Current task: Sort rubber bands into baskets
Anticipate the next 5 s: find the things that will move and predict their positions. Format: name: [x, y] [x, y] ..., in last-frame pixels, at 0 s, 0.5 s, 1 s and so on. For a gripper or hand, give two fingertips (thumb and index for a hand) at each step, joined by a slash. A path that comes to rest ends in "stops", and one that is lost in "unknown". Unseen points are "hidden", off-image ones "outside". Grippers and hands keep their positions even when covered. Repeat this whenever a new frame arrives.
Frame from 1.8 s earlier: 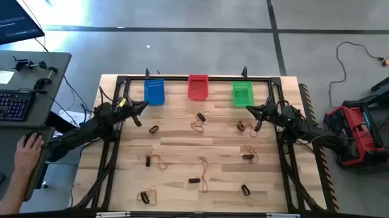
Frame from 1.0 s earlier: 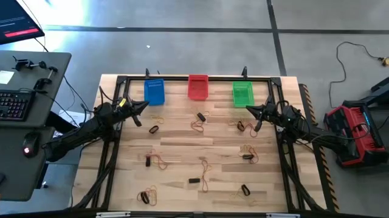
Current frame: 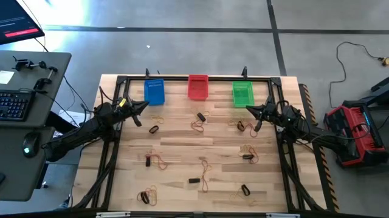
robot's right gripper: [246, 107]/[246, 107] [246, 107]/[246, 107] [246, 107]/[246, 107] [246, 107]/[246, 107] [246, 107]/[246, 107] [248, 103]/[248, 103] [246, 105]/[246, 105] [238, 114]/[238, 114] [234, 140]/[234, 140] [232, 176]/[232, 176] [233, 193]/[234, 189]

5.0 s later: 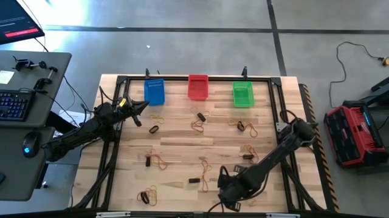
robot's right gripper: [233, 193]/[234, 189] [236, 197]/[237, 192] [237, 196]/[237, 191] [238, 197]/[237, 193] [238, 195]/[238, 195] [231, 187]/[231, 187] [225, 176]/[225, 176] [215, 158]/[215, 158] [216, 124]/[216, 124] [226, 92]/[226, 92] [238, 72]/[238, 72]

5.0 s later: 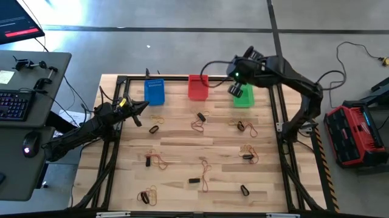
yellow rubber band: hidden hidden [244, 79] [243, 85] [243, 91] [242, 94] [242, 97] [241, 98] stops
robot's right gripper: [238, 72]/[238, 72] [245, 62]/[245, 62] [247, 61]/[247, 61] [240, 67]/[240, 67] [244, 83]/[244, 83] [242, 94]/[242, 94] [241, 94]/[241, 94] [240, 94]/[243, 93] [246, 91]/[247, 91] [242, 101]/[242, 101] [223, 108]/[223, 108]

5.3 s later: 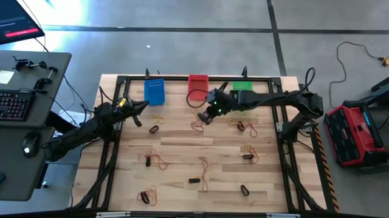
robot's left gripper: [149, 102]/[149, 102] [149, 101]/[149, 102] [153, 112]/[153, 112] [157, 123]/[157, 123] [159, 127]/[159, 127] [160, 130]/[160, 131] [156, 126]/[158, 130] [154, 126]/[156, 132] [156, 131]/[156, 131] [160, 129]/[160, 129] [168, 118]/[169, 118]
robot's right gripper: [205, 112]/[205, 112] [197, 126]/[197, 126] [197, 127]/[197, 127] stops

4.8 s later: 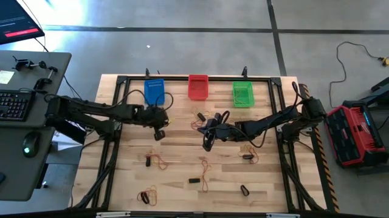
robot's left gripper: [167, 122]/[167, 123] [168, 111]/[168, 111] [170, 103]/[170, 103] [185, 97]/[185, 97] [193, 93]/[193, 93] [199, 89]/[199, 89] [196, 94]/[196, 95] [198, 97]/[198, 97] [197, 92]/[198, 92] [194, 78]/[194, 79] [196, 81]/[196, 81]
robot's right gripper: [198, 129]/[198, 129] [197, 131]/[197, 131] [195, 133]/[195, 133] [194, 133]/[194, 133] [203, 126]/[203, 126] [205, 124]/[205, 124] stops

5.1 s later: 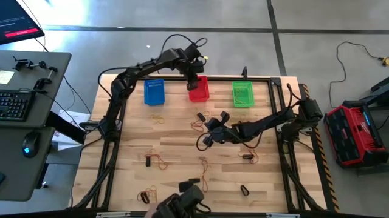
black rubber band: [199, 79] [199, 85] [198, 91] hidden hidden hidden [196, 93] stops
human hand: [169, 199]/[181, 205] [175, 198]/[186, 205] [177, 198]/[188, 206] [178, 197]/[188, 205] [180, 196]/[189, 205] [180, 200]/[190, 208] [181, 205]/[192, 213] outside outside outside outside
robot's left gripper: [197, 80]/[197, 80] [198, 87]/[198, 87] [197, 92]/[197, 92] [197, 91]/[197, 92] [198, 89]/[198, 93] [198, 86]/[198, 88] [209, 81]/[209, 81] [212, 85]/[212, 85] [196, 92]/[196, 92] [183, 115]/[183, 115] [183, 123]/[183, 123]
robot's right gripper: [205, 124]/[205, 124] [210, 119]/[210, 119] [209, 117]/[209, 117] [209, 117]/[209, 117] [209, 117]/[209, 117] [209, 117]/[209, 117] [210, 116]/[210, 116] [209, 116]/[209, 116] [207, 121]/[207, 121] [205, 137]/[206, 135] [204, 148]/[206, 144]

